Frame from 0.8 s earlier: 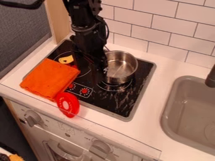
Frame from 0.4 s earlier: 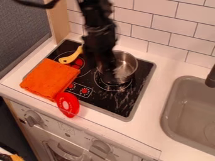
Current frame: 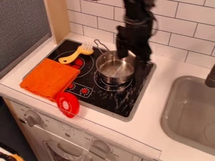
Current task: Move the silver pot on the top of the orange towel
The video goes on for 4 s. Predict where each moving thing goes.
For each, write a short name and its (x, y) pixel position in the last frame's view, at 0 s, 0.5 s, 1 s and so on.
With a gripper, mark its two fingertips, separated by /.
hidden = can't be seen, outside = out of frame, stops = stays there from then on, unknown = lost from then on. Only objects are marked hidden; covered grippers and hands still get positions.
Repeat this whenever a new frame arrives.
silver pot: (117, 67) (117, 67) (117, 67) (114, 63) (104, 49) (73, 47) (34, 66) (34, 72) (34, 76)
black robot gripper: (122, 57)/(141, 69) (126, 66)/(144, 77) (122, 74)/(139, 83) (124, 70)/(130, 76) (117, 53)/(123, 60) (89, 50)/(96, 58) (50, 68)/(57, 74) (49, 75)/(59, 80) (48, 79)/(60, 83)

